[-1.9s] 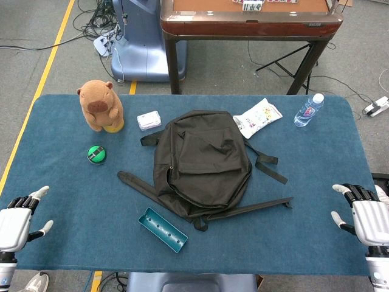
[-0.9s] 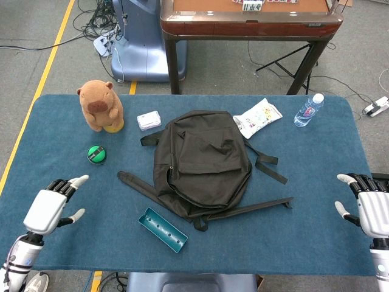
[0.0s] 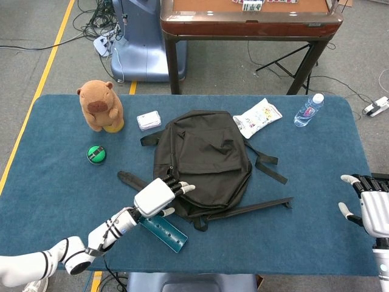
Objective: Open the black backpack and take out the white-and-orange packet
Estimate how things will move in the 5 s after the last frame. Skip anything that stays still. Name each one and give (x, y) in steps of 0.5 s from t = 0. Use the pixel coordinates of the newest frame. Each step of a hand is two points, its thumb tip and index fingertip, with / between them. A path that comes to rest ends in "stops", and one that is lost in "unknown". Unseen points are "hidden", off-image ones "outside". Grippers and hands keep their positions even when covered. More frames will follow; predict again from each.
left robot hand: (174, 209)/(194, 187) (191, 206)/(213, 186) (199, 201)/(214, 184) (199, 192)/(207, 182) (194, 173)/(199, 163) (189, 163)/(193, 155) (183, 160)/(188, 153) (183, 159)/(187, 152) (183, 159)/(187, 151) (182, 157)/(186, 151) (180, 157)/(185, 150)
right robot hand: (340, 204)/(342, 177) (343, 206)/(346, 178) (347, 206)/(350, 179) (348, 207)/(351, 180) (316, 211)/(313, 185) (267, 214)/(259, 194) (227, 206)/(219, 192) (211, 197)/(205, 181) (210, 193)/(204, 175) (211, 191)/(206, 172) (211, 186)/(205, 168)

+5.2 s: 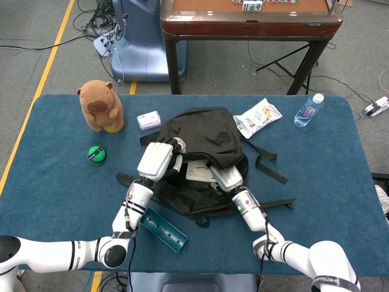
white-and-orange packet: (206, 164) (204, 159) (203, 157) (198, 162) (201, 182) (217, 180) (229, 161) (205, 155) (198, 173) (197, 178) (197, 178)
left robot hand: (180, 156)/(185, 150) (179, 155)/(183, 149) (177, 153)/(181, 147) (173, 153)/(177, 147) (169, 158)/(173, 151) (161, 174)/(169, 159) (149, 190)/(160, 156) (136, 185)/(143, 150) (127, 185)/(134, 150) (108, 182)/(111, 148) (76, 190)/(75, 158)
right robot hand: (211, 184)/(205, 167) (209, 171)/(204, 162) (211, 165)/(206, 159) (205, 173)/(201, 166) (214, 186)/(210, 179) (234, 182)/(228, 173) (243, 162)/(238, 152) (214, 156)/(209, 146) (216, 196)/(196, 167) (252, 206)/(237, 176) (299, 209)/(296, 187)

